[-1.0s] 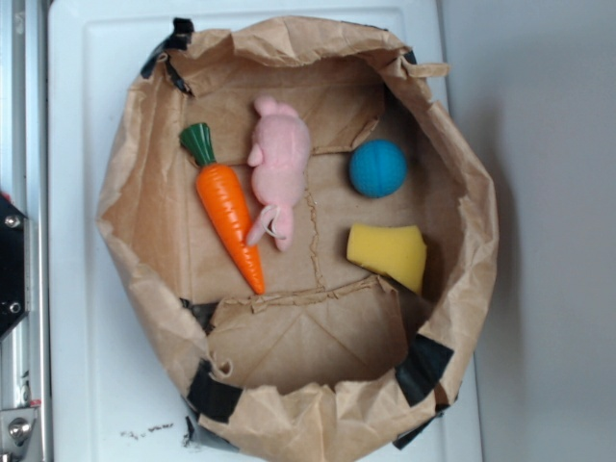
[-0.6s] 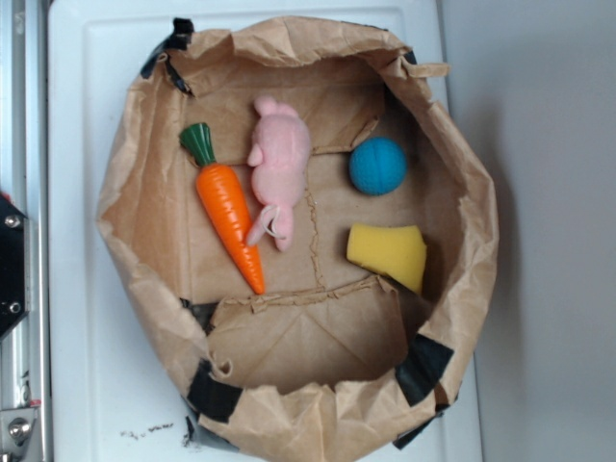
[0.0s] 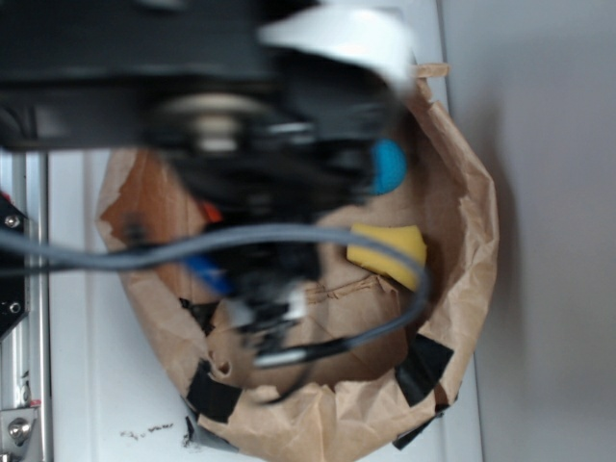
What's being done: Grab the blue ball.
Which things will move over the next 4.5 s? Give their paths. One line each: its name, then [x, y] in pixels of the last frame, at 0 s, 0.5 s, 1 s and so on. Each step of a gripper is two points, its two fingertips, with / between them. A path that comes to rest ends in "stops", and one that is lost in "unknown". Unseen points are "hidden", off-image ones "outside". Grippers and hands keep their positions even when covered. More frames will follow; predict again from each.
blue ball: [377, 166] hidden [377, 166] [378, 164] hidden hidden hidden hidden hidden [280, 166]
yellow sponge: [390, 255] [390, 255] [390, 255] [390, 255] [390, 255] [390, 255] [389, 257] [383, 262] [364, 275] [363, 221]
robot's right gripper: [242, 180]/[252, 306] [289, 169]/[303, 287] [274, 158]/[292, 261] [280, 137]/[304, 231] [313, 134]/[350, 222] [346, 134]/[384, 218] [366, 149]/[403, 226] [379, 165]/[406, 223] [348, 185]/[366, 238] [271, 165]/[282, 227]

